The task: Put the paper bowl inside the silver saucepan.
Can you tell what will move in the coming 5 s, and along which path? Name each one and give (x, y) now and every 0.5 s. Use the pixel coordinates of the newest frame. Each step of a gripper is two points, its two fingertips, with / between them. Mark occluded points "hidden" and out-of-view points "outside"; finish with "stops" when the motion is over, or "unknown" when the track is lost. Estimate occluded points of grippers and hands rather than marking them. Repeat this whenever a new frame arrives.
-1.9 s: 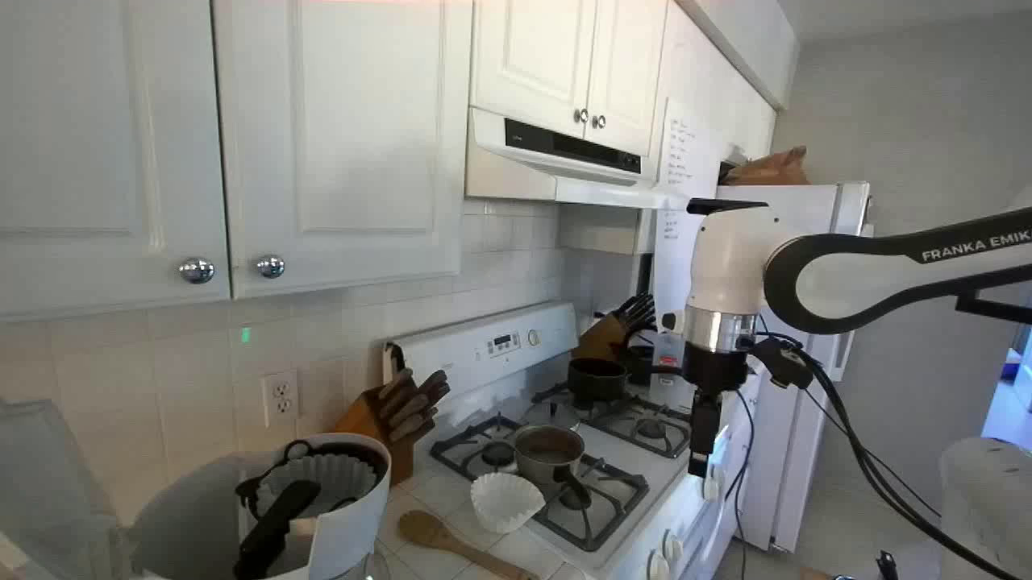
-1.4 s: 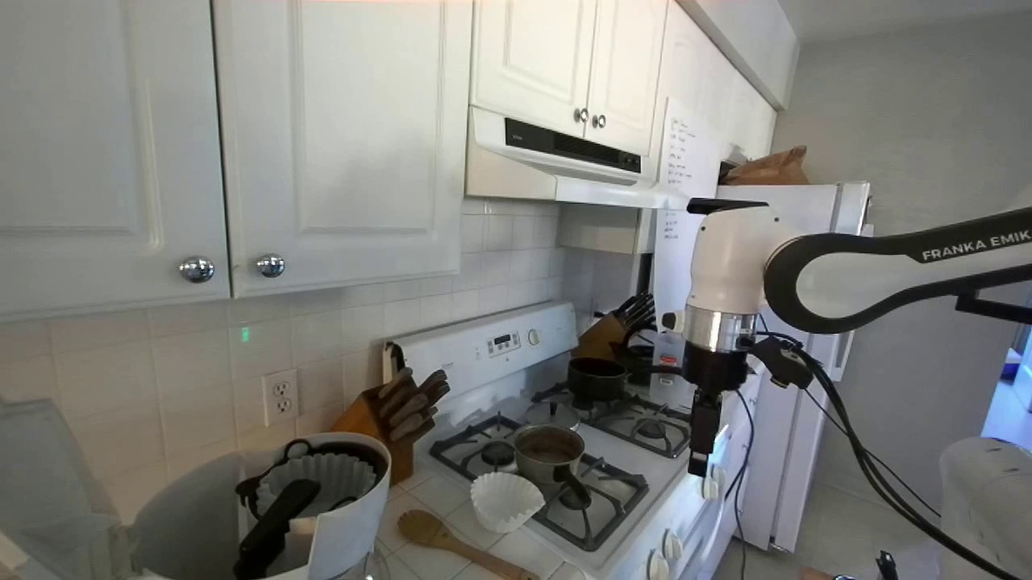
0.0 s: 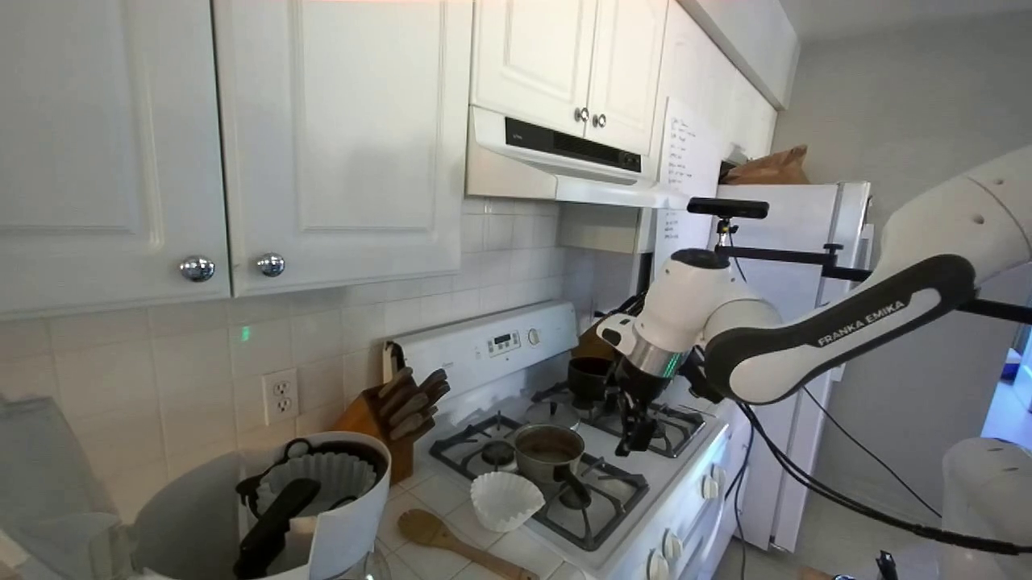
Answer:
white fluted paper bowl: (506, 501) (506, 501) (506, 501) (506, 501) (506, 501) (506, 501) (506, 501) (503, 499) (501, 487) (510, 459) (528, 428)
gripper: (606, 411)/(619, 451) (585, 436)/(596, 480) (579, 441)/(590, 484) (562, 452)/(574, 496) (533, 464)/(547, 506) (503, 488)/(521, 530) (502, 509)/(513, 536) (507, 514)/(508, 517) (512, 501)/(512, 501) (507, 455)/(507, 455) (526, 424)/(526, 425)

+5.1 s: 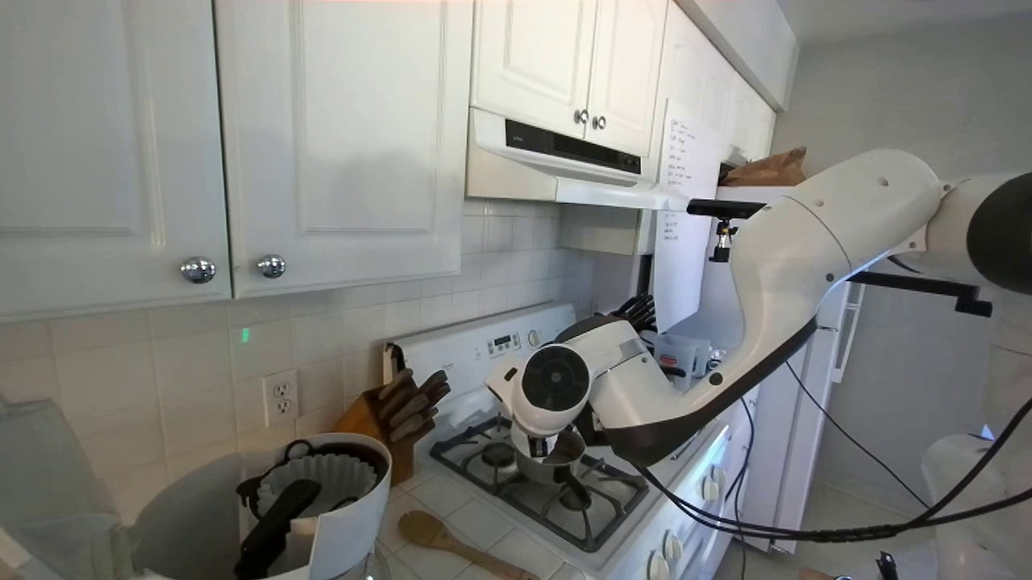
white fluted paper bowl: (534, 420) hidden hidden hidden (553, 427) (558, 433) hidden hidden hidden hidden hidden
gripper: (530, 419)/(531, 420) (536, 410)/(536, 411) (566, 405)/(566, 405) (565, 420)/(565, 420) (542, 430)/(542, 431) (569, 425)/(569, 425) (581, 410)/(581, 411) (574, 412)/(574, 412) (558, 414)/(558, 414) (542, 424)/(542, 425) (535, 434)/(535, 434)

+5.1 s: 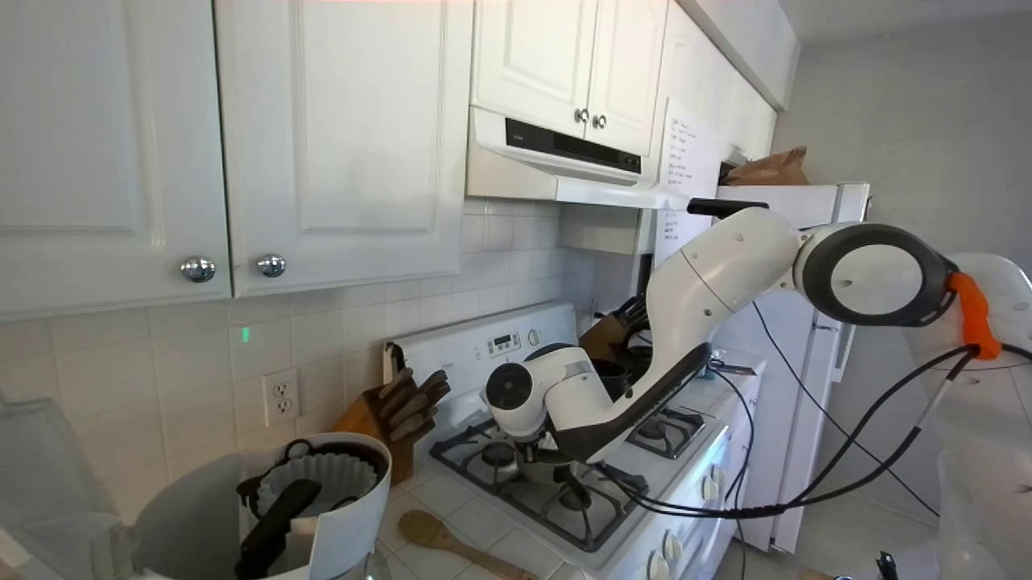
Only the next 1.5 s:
gripper: (534, 435)/(534, 435) (533, 439)/(533, 443) (540, 438)/(540, 466) (537, 414)/(532, 457)

